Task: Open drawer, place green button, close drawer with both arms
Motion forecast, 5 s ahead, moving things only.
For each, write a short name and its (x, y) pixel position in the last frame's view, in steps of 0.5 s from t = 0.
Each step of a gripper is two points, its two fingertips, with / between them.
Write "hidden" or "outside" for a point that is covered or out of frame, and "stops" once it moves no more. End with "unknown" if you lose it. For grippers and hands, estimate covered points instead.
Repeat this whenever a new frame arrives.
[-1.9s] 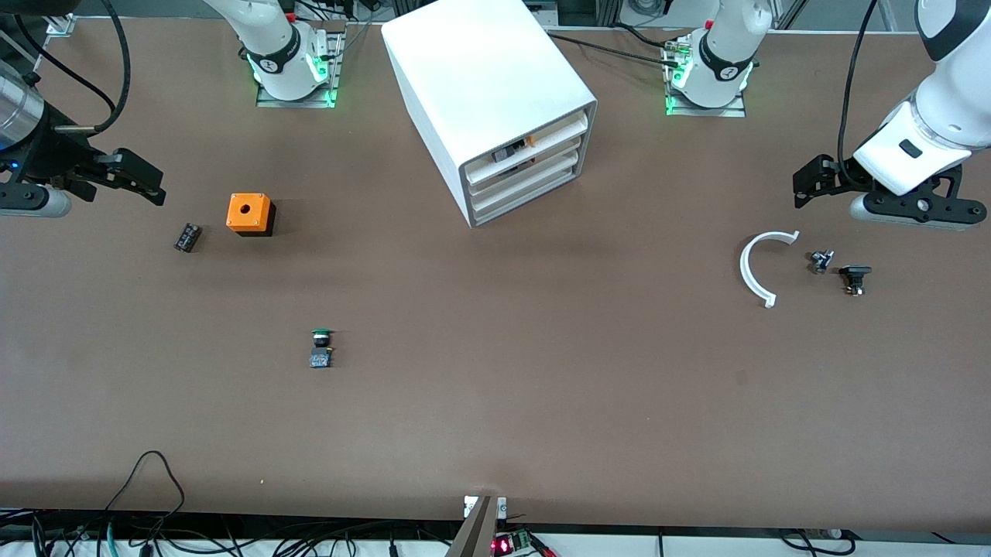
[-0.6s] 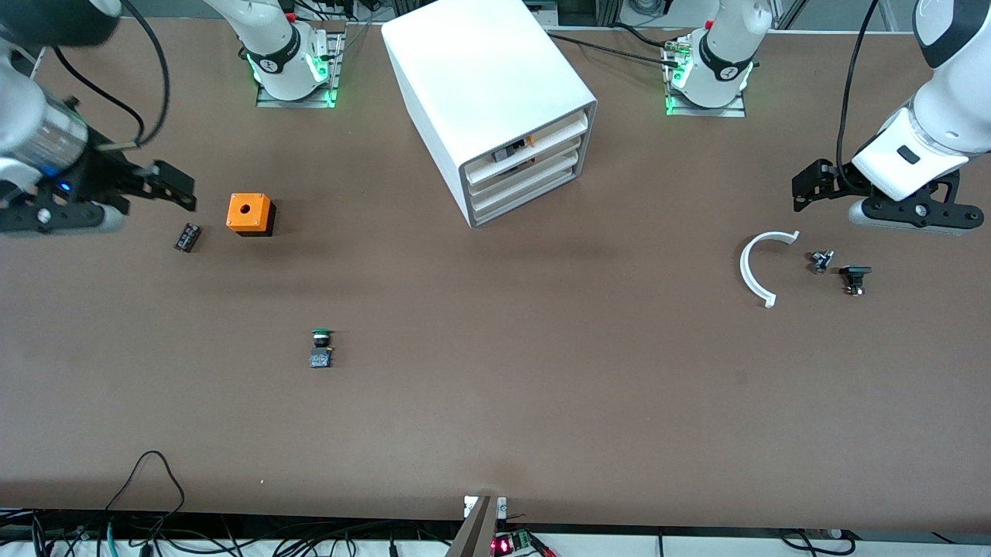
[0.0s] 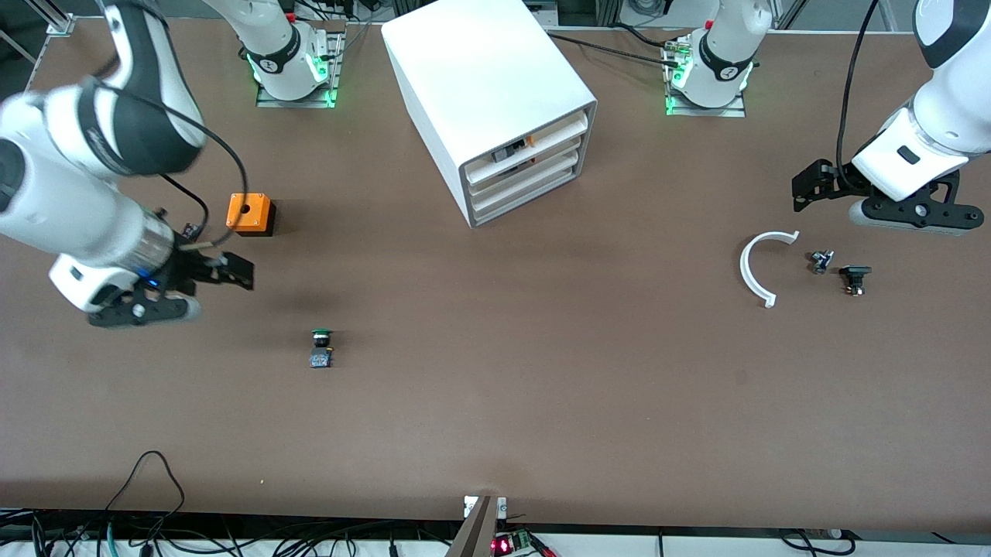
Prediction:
green push button: (320, 348) (320, 348) (320, 348) (320, 348) (320, 348) (319, 346) (328, 333) (353, 312) (382, 289) (415, 270) (437, 253)
robot's left gripper: (797, 206)/(859, 212) (797, 206)/(859, 213) (791, 203)/(852, 210) (708, 177)/(752, 193) (621, 207)/(644, 232) (557, 202)/(573, 226) (551, 200)/(560, 222) (547, 195)/(551, 211) (542, 172)/(544, 181) (535, 167)/(536, 170) (544, 184)/(544, 187)
robot's right gripper: (196, 292)/(249, 287) (242, 335)/(289, 329) (280, 360)/(323, 354) (296, 365)/(336, 360) (310, 368)/(329, 365) (310, 368)/(328, 365) (314, 352)/(333, 354) (330, 322)/(349, 327) (362, 300)/(380, 310) (392, 276)/(409, 290) (415, 259)/(429, 275)

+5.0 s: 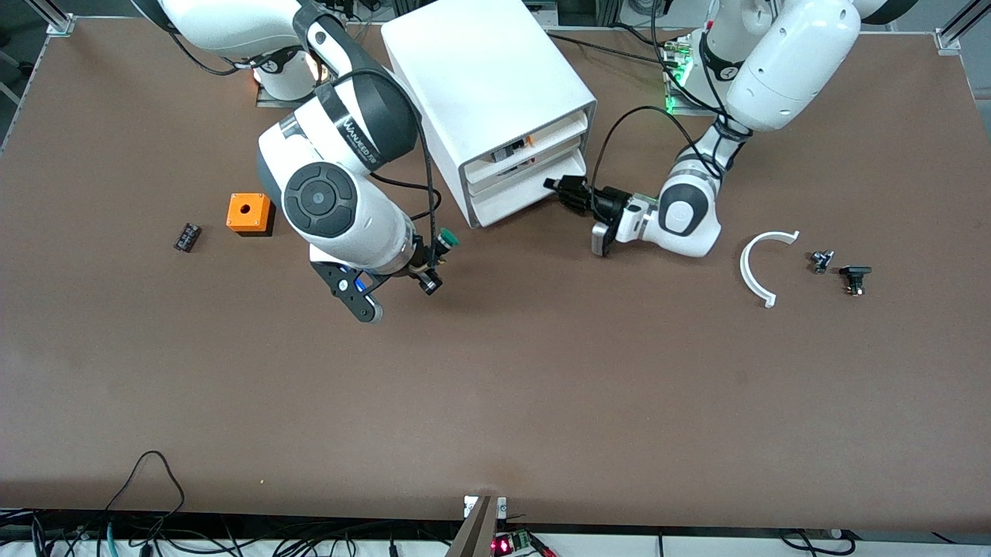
green push button: (437, 254) (464, 244) (516, 225) (543, 221) stops
white drawer: (509, 162) (528, 192) stops
robot's left gripper: (543, 183)/(543, 185) (560, 215)/(560, 218) (561, 222)/(562, 225) (587, 237)/(593, 253) (636, 233)/(653, 250) (690, 227)/(729, 241) (751, 238)/(808, 252) (778, 252)/(842, 262) (772, 241)/(835, 248) stops
robot's right gripper: (414, 260)/(429, 276) (442, 249)/(455, 266) (492, 232)/(503, 250) (520, 226)/(531, 242) (521, 226)/(532, 241) (527, 229)/(536, 244) (529, 225)/(539, 244) (520, 228)/(539, 264) (466, 277)/(492, 314) (357, 310)/(395, 340) (243, 324)/(291, 343)

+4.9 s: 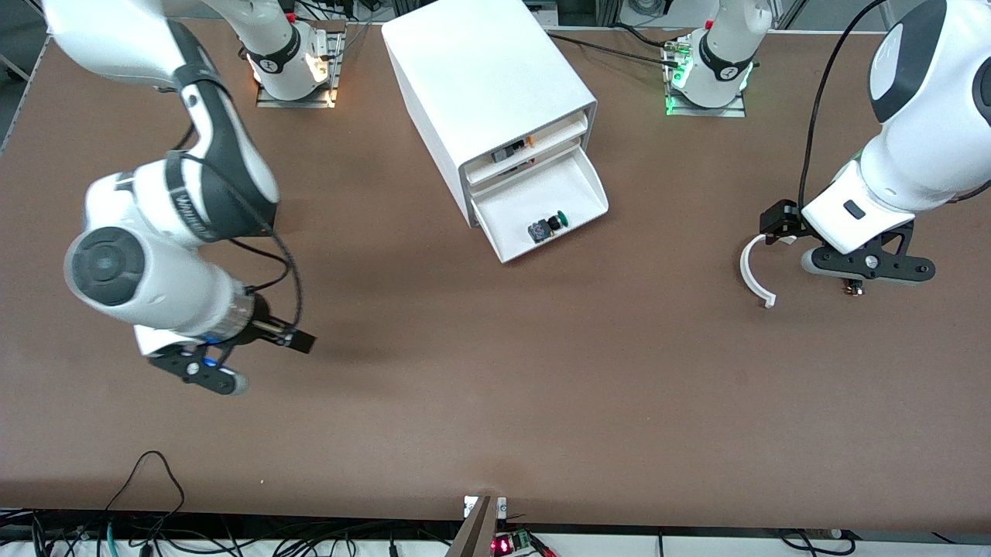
green push button: (547, 226) (547, 226) (547, 226) (547, 226) (547, 226) (540, 214) (522, 186) stops
white drawer: (533, 198) (533, 198) (533, 198) (533, 198) (533, 198) (526, 188) (508, 161) stops
robot's left gripper: (770, 239)/(833, 246) (763, 239)/(826, 244) (678, 262)/(731, 255) (586, 271)/(627, 258) (559, 263)/(597, 250) (540, 245)/(576, 232) (519, 215)/(556, 204) (511, 201)/(548, 191) (530, 216)/(572, 206) (596, 243)/(646, 242) (678, 249)/(734, 257)
robot's right gripper: (262, 323)/(309, 344) (189, 316)/(240, 328) (157, 277)/(214, 284) (135, 216)/(197, 222) (105, 175)/(168, 178) (99, 170)/(163, 172) (93, 179)/(158, 180) stops

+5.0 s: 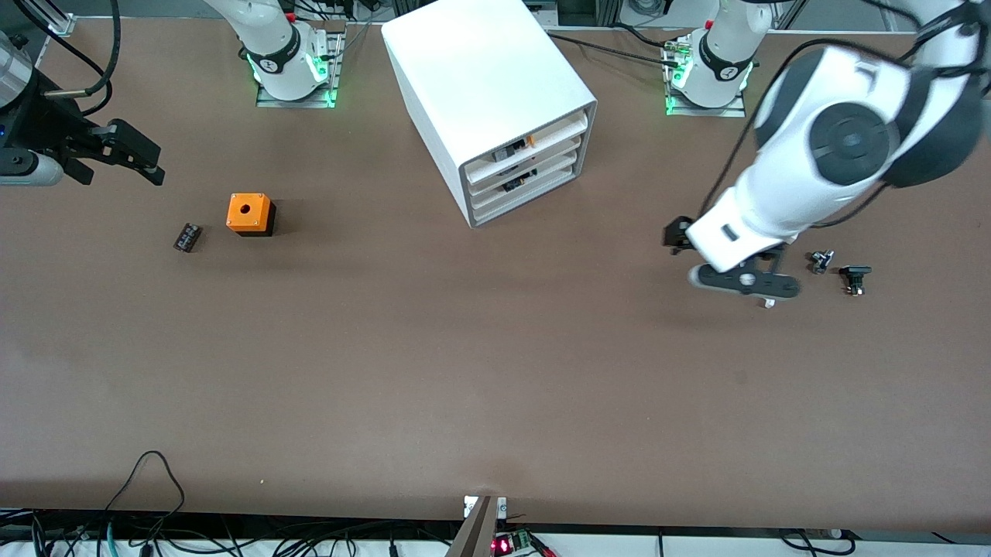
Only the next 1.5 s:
robot's left gripper: (675, 249)/(731, 257) (791, 222)/(855, 229) (810, 199)/(874, 208) (806, 201)/(869, 210)

